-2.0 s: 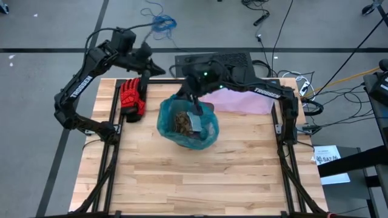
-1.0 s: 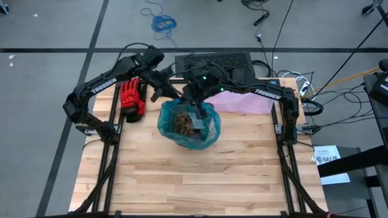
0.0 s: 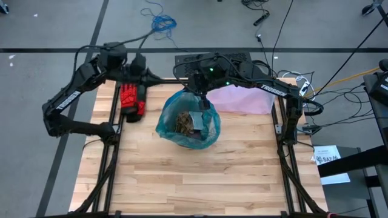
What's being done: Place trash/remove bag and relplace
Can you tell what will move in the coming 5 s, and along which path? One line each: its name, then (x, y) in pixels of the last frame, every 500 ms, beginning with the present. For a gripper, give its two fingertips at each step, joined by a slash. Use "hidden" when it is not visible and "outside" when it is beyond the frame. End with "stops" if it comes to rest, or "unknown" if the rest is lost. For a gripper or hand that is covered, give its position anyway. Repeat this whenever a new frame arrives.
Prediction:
blue plastic trash bag: (188, 121) (188, 121) (188, 121) (188, 121) (186, 117) (184, 114) (184, 113) stops
robot's left gripper: (164, 84)/(164, 84) (175, 85)/(174, 89) (179, 89)/(178, 92) (180, 92)/(180, 92) (178, 84)/(178, 84) (168, 72)/(168, 72) (164, 66)/(164, 66) (163, 66)/(163, 66) (161, 67)/(161, 67) (160, 66)/(160, 66) (155, 66)/(155, 66)
robot's right gripper: (183, 90)/(183, 90) (183, 90)/(183, 90) (183, 90)/(183, 90) (183, 90)/(183, 90) (184, 87)/(184, 86) (188, 83)/(189, 77) (214, 115)/(216, 110) (195, 125)/(195, 123) (193, 118)/(193, 118) (203, 107)/(204, 105) (195, 112)/(193, 109)

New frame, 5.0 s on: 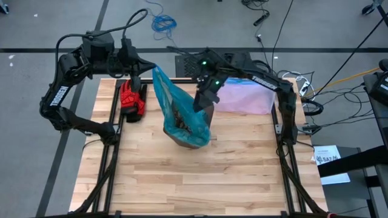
blue plastic trash bag: (182, 111) (179, 110) (178, 106) (179, 104) (181, 102) (178, 100) (175, 98) (172, 97) (174, 100) (178, 103) (179, 106)
robot's left gripper: (155, 66)/(155, 66) (155, 65)/(155, 65) (152, 64)/(152, 64) (152, 65)/(152, 65) (150, 62)/(150, 62) (145, 56)/(145, 56) (137, 47)/(137, 47) (137, 49)/(137, 49) (139, 52)/(139, 52) (148, 63)/(148, 63) (150, 66)/(150, 66)
robot's right gripper: (195, 112)/(193, 109) (187, 127)/(187, 127) (179, 115)/(179, 115) (203, 98)/(203, 98) (207, 93)/(208, 91) (204, 124)/(206, 116) (193, 124)/(192, 116) (184, 117)/(183, 112) (186, 114)/(186, 114) (189, 99)/(189, 99) (192, 95)/(193, 90)

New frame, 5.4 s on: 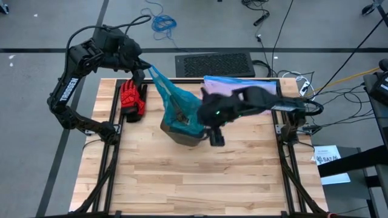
blue plastic trash bag: (181, 108) (181, 108) (181, 108) (181, 108) (181, 109) (184, 110) (185, 115) stops
robot's left gripper: (149, 66)/(149, 66) (149, 66)/(149, 66) (149, 66)/(149, 66) (149, 66)/(149, 66) (149, 66)/(149, 66) (152, 70)/(152, 70) (157, 76)/(157, 76) (157, 77)/(157, 77) (157, 78)/(157, 78) (156, 80)/(156, 80) (155, 81)/(155, 81)
robot's right gripper: (198, 131)/(198, 122) (190, 135)/(190, 127) (195, 126)/(195, 126) (195, 126)/(194, 119) (194, 124)/(194, 124) (194, 129)/(194, 129) (197, 136)/(197, 136) (193, 131)/(193, 130) (201, 134)/(200, 124) (205, 146)/(205, 137) (200, 151)/(201, 143)

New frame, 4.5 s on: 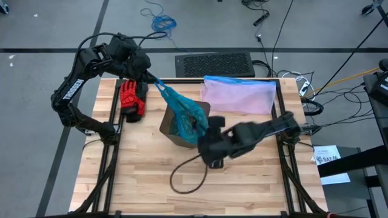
blue plastic trash bag: (186, 116) (186, 116) (186, 114) (186, 112) (184, 110) (185, 110) (184, 110) stops
robot's left gripper: (156, 80)/(156, 80) (155, 81)/(155, 81) (154, 82)/(154, 82) (154, 82)/(154, 82) (154, 82)/(154, 82) (164, 80)/(164, 80) (163, 72)/(164, 76) (172, 82)/(171, 89) (183, 89)/(182, 97) (183, 98)/(183, 98) (182, 99)/(182, 99)
robot's right gripper: (205, 146)/(205, 137) (200, 151)/(201, 143) (200, 138)/(201, 136) (205, 134)/(205, 134) (197, 109)/(197, 109) (194, 98)/(194, 98) (193, 96)/(193, 96) (187, 86)/(187, 86) (184, 84)/(184, 84) (184, 80)/(184, 80) (191, 79)/(191, 77)

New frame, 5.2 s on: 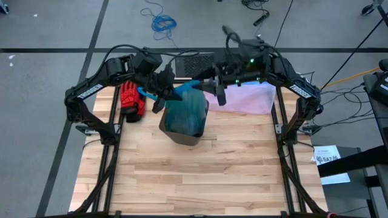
robot's left gripper: (182, 99)/(182, 99) (182, 99)/(182, 99) (181, 99)/(181, 99) (181, 101)/(181, 101) (183, 106)/(183, 106) (180, 90)/(180, 91) (176, 81)/(175, 89) (183, 73)/(181, 84) (191, 74)/(189, 84) (195, 77)/(195, 78) (189, 70)/(189, 70)
robot's right gripper: (192, 86)/(192, 80) (194, 84)/(198, 70) (190, 76)/(190, 75) (191, 65)/(191, 65) (194, 62)/(194, 62) (194, 64)/(194, 64) (194, 62)/(194, 62) (192, 69)/(192, 69) (187, 73)/(187, 73) (185, 74)/(185, 74) (196, 81)/(199, 74)

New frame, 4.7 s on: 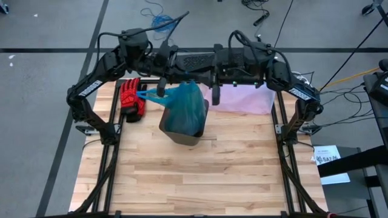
blue plastic trash bag: (181, 106) (180, 101) (179, 101) (178, 100) (178, 99) (177, 98) (177, 97) (176, 98) (175, 98) (180, 90) (189, 80)
robot's left gripper: (194, 76)/(194, 76) (184, 64)/(184, 64) (179, 60)/(179, 60) (166, 48)/(166, 48) (163, 44)/(163, 44) (154, 34)/(154, 34) (154, 34)/(154, 34) (152, 35)/(152, 35) (151, 34)/(151, 34) (136, 16)/(138, 21) (120, 19)/(121, 26)
robot's right gripper: (188, 73)/(188, 73) (192, 87)/(198, 77) (171, 85)/(181, 80) (177, 89)/(178, 89) (181, 95)/(181, 95) (177, 97)/(177, 97) (175, 96)/(186, 87) (152, 93)/(163, 83) (154, 95)/(157, 93) (160, 89)/(160, 89) (172, 76)/(172, 76)

